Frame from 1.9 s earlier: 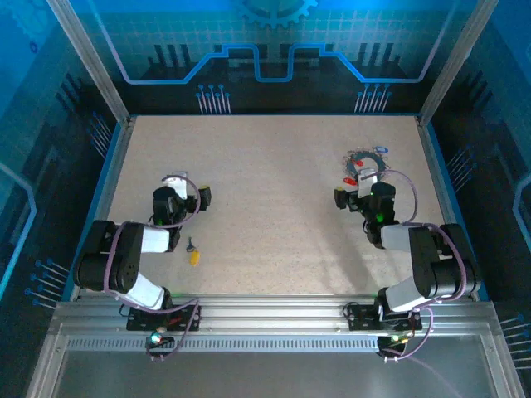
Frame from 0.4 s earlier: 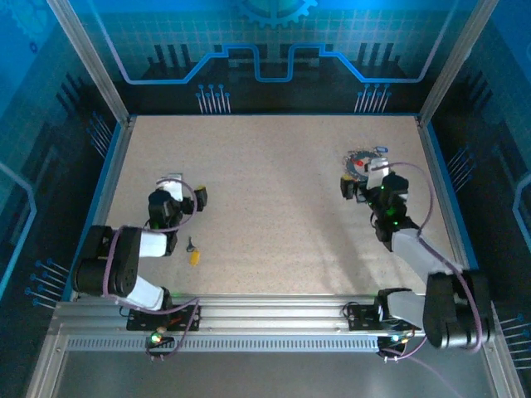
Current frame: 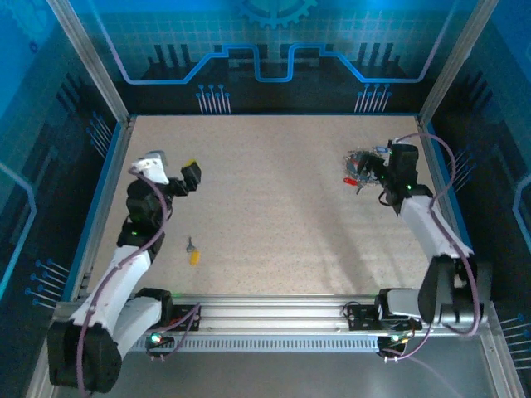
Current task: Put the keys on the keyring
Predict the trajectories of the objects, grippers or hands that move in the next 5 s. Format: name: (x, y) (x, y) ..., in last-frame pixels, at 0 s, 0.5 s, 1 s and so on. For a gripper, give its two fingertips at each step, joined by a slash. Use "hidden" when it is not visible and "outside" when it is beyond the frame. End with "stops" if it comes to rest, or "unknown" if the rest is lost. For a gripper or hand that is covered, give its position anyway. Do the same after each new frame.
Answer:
large metal keyring with tagged keys: (366, 166) (366, 166) (366, 166) (337, 186) (284, 211) (271, 216) (271, 215) (270, 215) stops
robot's left gripper: (162, 163)/(192, 160) (160, 167)/(189, 159) (172, 180)/(200, 173) (176, 181)/(202, 174) (178, 182)/(204, 174) (180, 184)/(206, 176) (183, 185)/(208, 177) stops
robot's right gripper: (366, 161)/(391, 169) (346, 169)/(362, 171) (338, 170)/(356, 173) (305, 189)/(325, 187) (231, 225)/(249, 213) (287, 221)/(295, 216) (285, 231)/(292, 228) (283, 231)/(292, 227) (288, 232)/(296, 230) (288, 230)/(294, 229) (279, 221)/(283, 221)

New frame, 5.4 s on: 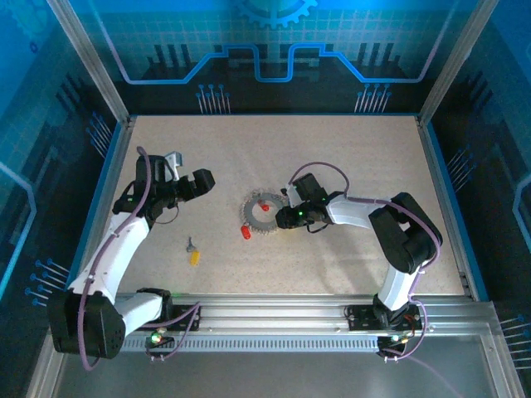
robot's right gripper: (278, 222)/(284, 221) (276, 218)/(284, 216) (278, 215)/(285, 213) (275, 217)/(281, 216) (278, 223)/(282, 222) (278, 219)/(282, 218) (279, 218)/(283, 217) (279, 220)/(284, 218) (278, 221)/(282, 220) (276, 220)/(278, 220) (267, 228)/(269, 227)

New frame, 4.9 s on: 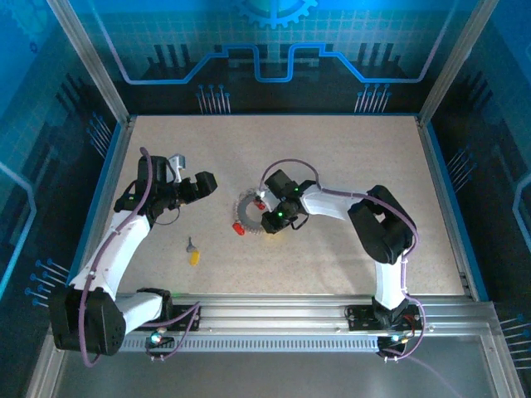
large metal keyring with tagged keys: (256, 211) (258, 209) (259, 208) (259, 208) (257, 206) (257, 208) (264, 219) (262, 229) (260, 235) (257, 241) (256, 243)
robot's left gripper: (191, 192)/(214, 183) (192, 193)/(214, 182) (192, 193)/(215, 183) (192, 193)/(215, 183) (197, 188)/(218, 179) (211, 174)/(227, 177) (230, 181)/(242, 196) (251, 206)/(253, 220) (257, 220)/(258, 230) (256, 223)/(256, 233) (257, 225)/(257, 234)
robot's right gripper: (267, 229)/(268, 227) (271, 225)/(274, 223) (275, 221)/(277, 219) (277, 222)/(279, 220) (276, 217)/(276, 217) (268, 204)/(269, 204) (271, 202)/(271, 201) (269, 216)/(269, 215) (265, 226)/(265, 226) (264, 227)/(264, 226) (261, 229)/(261, 228)

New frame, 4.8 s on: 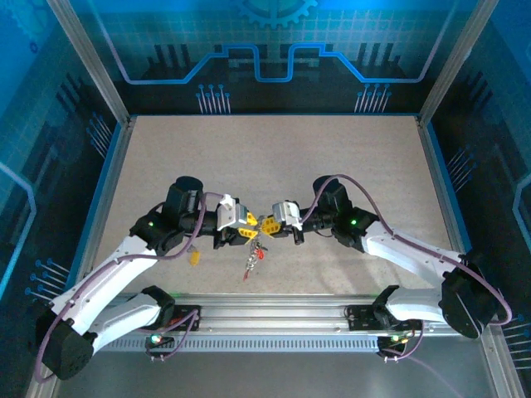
robot's left gripper: (257, 224)/(257, 234) (256, 228)/(257, 234) (256, 225)/(256, 234) (256, 228)/(256, 228) (254, 233)/(254, 234) (254, 233)/(254, 234) (256, 230)/(256, 231) (258, 225)/(258, 229) (259, 223)/(260, 233) (264, 227)/(265, 233) (265, 231)/(265, 231)
robot's right gripper: (262, 229)/(262, 228) (261, 228)/(261, 228) (261, 229)/(261, 228) (260, 228)/(260, 228) (259, 237)/(258, 226) (260, 240)/(258, 228) (261, 233)/(260, 227) (262, 228)/(262, 227) (268, 228)/(268, 227) stops

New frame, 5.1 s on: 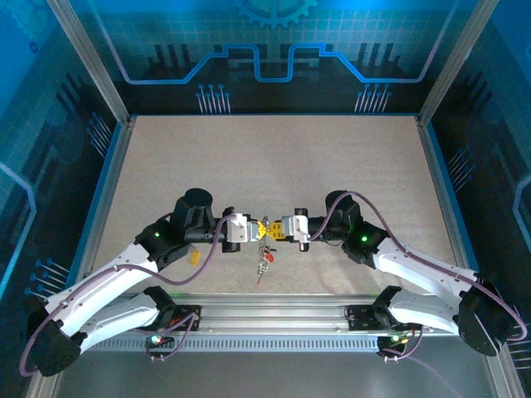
large metal keyring with tagged keys: (264, 245) (247, 227) (230, 208) (212, 189) (194, 181) (178, 182) (180, 185) (186, 183) (198, 182) (213, 186) (224, 193)
key with yellow tag: (192, 252) (192, 252) (192, 252) (192, 252) (192, 252) (196, 251) (219, 246) (267, 238) (276, 236) stops
robot's left gripper: (265, 231)/(265, 231) (261, 224)/(261, 225) (241, 198)/(241, 198) (205, 173)/(205, 173) (175, 169)/(175, 169) (167, 168)/(167, 168) (167, 170)/(167, 170) (172, 170)/(172, 170) (185, 167)/(185, 167) (213, 172)/(214, 172) (220, 176)/(221, 176)
robot's right gripper: (268, 231)/(268, 230) (268, 234)/(268, 221) (267, 228)/(268, 213) (240, 252)/(238, 238) (198, 260)/(196, 249) (187, 253)/(188, 242) (223, 243)/(227, 233) (280, 222)/(289, 216) (281, 216)/(289, 214) (277, 229)/(284, 228) (277, 232)/(281, 232)

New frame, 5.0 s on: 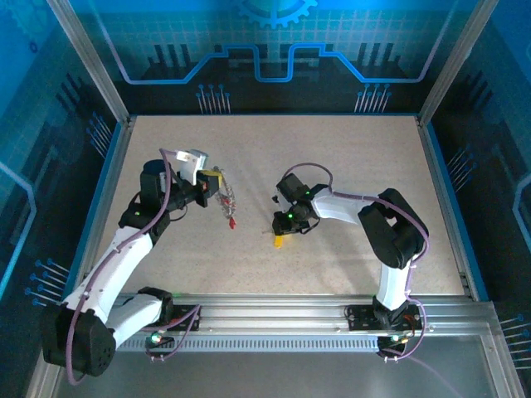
large metal keyring with tagged keys: (224, 193) (231, 199) (238, 200) (242, 202) (241, 205) (239, 208) (242, 205) (242, 217) (246, 230) (248, 226) (249, 225)
key with yellow tag: (276, 236) (276, 234) (278, 229) (289, 237) (291, 238) (290, 237) (289, 237) (279, 228) (260, 229) (253, 224) (250, 218)
robot's left gripper: (220, 176)/(221, 176) (224, 178)/(224, 179) (237, 190)/(237, 190) (237, 192)/(237, 192) (236, 192)/(236, 193) (236, 193)/(236, 193) (236, 192)/(236, 193) (236, 203)/(236, 203) (242, 216)/(243, 216) stops
robot's right gripper: (277, 232)/(281, 232) (279, 229)/(280, 229) (280, 217)/(280, 217) (291, 233)/(291, 233) (288, 232)/(290, 230) (287, 233)/(289, 231) (287, 233)/(288, 232) (280, 222)/(281, 222) (260, 224)/(261, 223) (254, 221)/(254, 220) (250, 212)/(250, 212)

